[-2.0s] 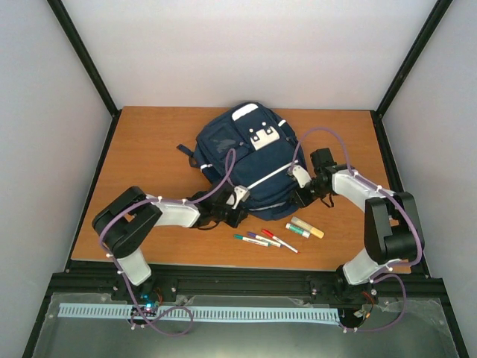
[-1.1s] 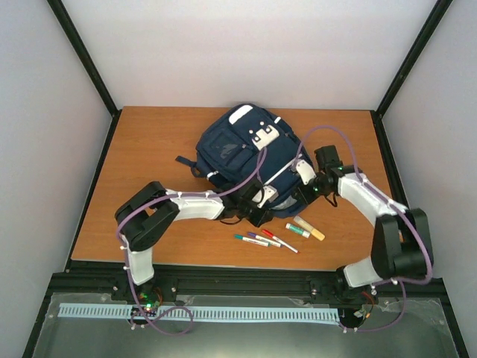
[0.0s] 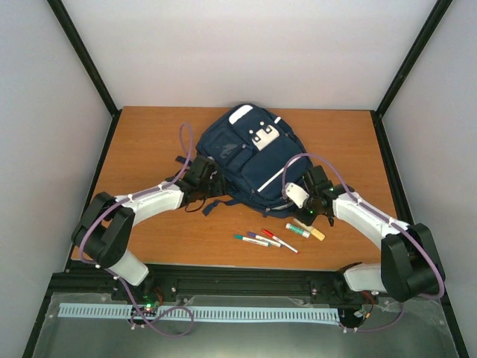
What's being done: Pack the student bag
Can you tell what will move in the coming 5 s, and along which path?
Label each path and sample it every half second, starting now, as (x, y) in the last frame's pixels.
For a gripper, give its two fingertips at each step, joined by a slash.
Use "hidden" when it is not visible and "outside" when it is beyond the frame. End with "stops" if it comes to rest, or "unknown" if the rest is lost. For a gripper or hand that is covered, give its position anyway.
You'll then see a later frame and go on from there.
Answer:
robot's left gripper: (211, 188)/(226, 185) (227, 200)/(239, 198) (233, 202)/(246, 203) (229, 199)/(243, 199) (225, 199)/(239, 200) (225, 200)/(239, 201) (224, 201)/(238, 202) (224, 202)/(238, 202) (232, 205)/(246, 200) (250, 208)/(260, 202) (257, 203)/(257, 203)
robot's right gripper: (295, 215)/(300, 209) (302, 188)/(307, 184) (307, 188)/(315, 182) (285, 215)/(291, 207) (276, 206)/(284, 198) (281, 203)/(285, 199) (284, 203)/(286, 201) (287, 204)/(288, 203) (287, 206)/(288, 206) (276, 213)/(277, 212) (275, 214)/(275, 213)

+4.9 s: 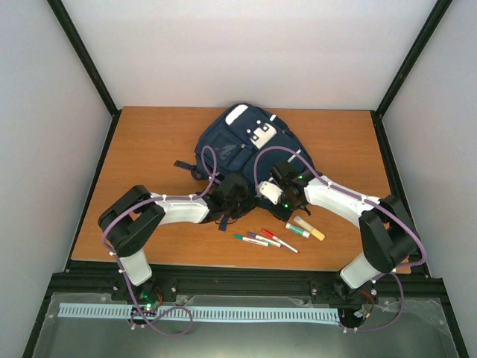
navy blue backpack: (253, 157) (250, 158) (243, 159) (237, 157) (234, 161) stops
robot's left gripper: (257, 203)/(258, 203) (247, 204)/(247, 204) (222, 200)/(222, 200) (202, 191)/(209, 186) (214, 207)/(225, 198) (227, 210)/(230, 208) (228, 207)/(228, 207) (220, 206)/(220, 206) (200, 204)/(200, 204) (189, 197)/(200, 189) (207, 208)/(218, 200)
robot's right gripper: (275, 214)/(275, 213) (287, 209)/(287, 209) (291, 207)/(291, 207) (275, 203)/(275, 203) (257, 214)/(257, 214) (257, 216)/(257, 215) (266, 213)/(266, 212) (281, 202)/(282, 201) (284, 199)/(284, 198) (272, 201)/(272, 200) (265, 205)/(266, 205)

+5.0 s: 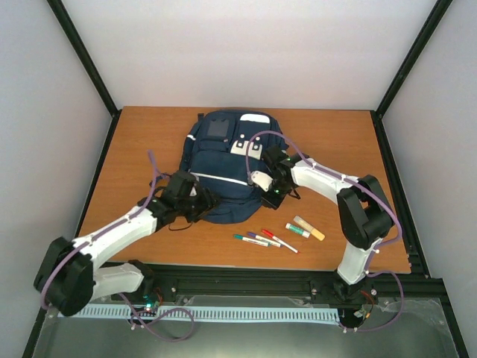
navy blue backpack: (233, 164) (233, 164) (233, 164) (233, 164) (233, 163) (233, 161) (235, 159) (238, 157) stops
robot's left gripper: (211, 210)/(222, 201) (237, 207)/(240, 205) (238, 204)/(238, 204) (238, 204)/(238, 204) (238, 205)/(238, 205) (243, 203)/(243, 203) (255, 188)/(274, 184) (239, 165)/(263, 165) (225, 148)/(247, 134) (232, 152)/(255, 153) (183, 165)/(213, 168)
robot's right gripper: (265, 206)/(265, 205) (265, 206)/(265, 205) (276, 199)/(276, 198) (282, 185)/(283, 184) (282, 183)/(291, 175) (282, 182)/(302, 164) (284, 190)/(303, 170) (296, 193)/(318, 174) (298, 195)/(321, 176) (298, 195)/(321, 176) (291, 199)/(311, 180)

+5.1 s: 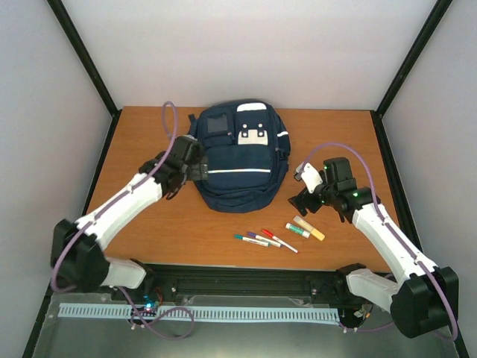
navy blue backpack: (239, 155) (239, 155) (239, 155) (238, 156) (227, 161) (214, 166) stops
robot's left gripper: (173, 166)/(201, 165) (179, 143)/(189, 139) (182, 137)/(191, 133) (187, 139)/(187, 139) (165, 160)/(165, 160) (141, 165)/(164, 150) (181, 133)/(208, 132) (192, 127)/(221, 132) (212, 145)/(225, 149) (196, 159)/(212, 164) (196, 161)/(212, 167)
robot's right gripper: (290, 201)/(309, 182) (290, 201)/(307, 182) (291, 202)/(307, 183) (291, 202)/(306, 185) (291, 202)/(306, 185) (291, 203)/(305, 186) (291, 204)/(305, 186) (290, 203)/(308, 181) (301, 217)/(314, 199) (313, 226)/(321, 215) (315, 233)/(323, 222)

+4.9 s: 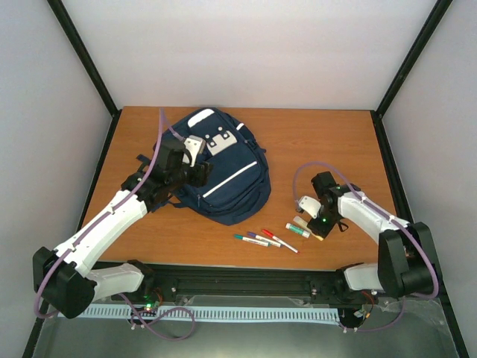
yellow highlighter: (309, 227) (310, 225) (311, 222) (306, 208) (300, 191) (298, 183) stops
robot's left gripper: (196, 161)/(212, 167) (196, 161)/(212, 167) (196, 161)/(212, 167) (199, 162)/(216, 169) (217, 185)/(230, 195) (213, 186)/(225, 199) (224, 182)/(236, 196) (225, 177)/(234, 189) (223, 170)/(230, 179) (224, 177)/(229, 185) (220, 163)/(220, 163)
robot's right gripper: (315, 233)/(323, 222) (314, 234)/(321, 224) (315, 230)/(319, 225) (309, 205)/(314, 201) (298, 192)/(303, 188) stops

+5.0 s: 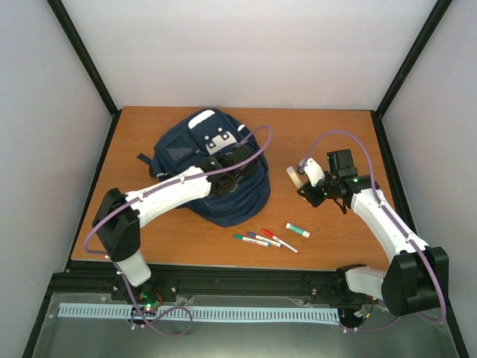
yellow highlighter: (298, 183) (285, 179) hidden (212, 181) (207, 168) (206, 162) stops
robot's left gripper: (218, 162)/(218, 162) (200, 156)/(200, 156) (197, 156)/(197, 156) stops
robot's right gripper: (299, 192)/(303, 188) (272, 188)/(274, 181) (243, 197)/(241, 190) (223, 177)/(220, 171) (217, 171)/(212, 161) (226, 182)/(225, 168) (280, 204)/(284, 190) (300, 224)/(305, 213) (302, 235)/(307, 224) (298, 235)/(301, 226) (297, 232)/(300, 226)

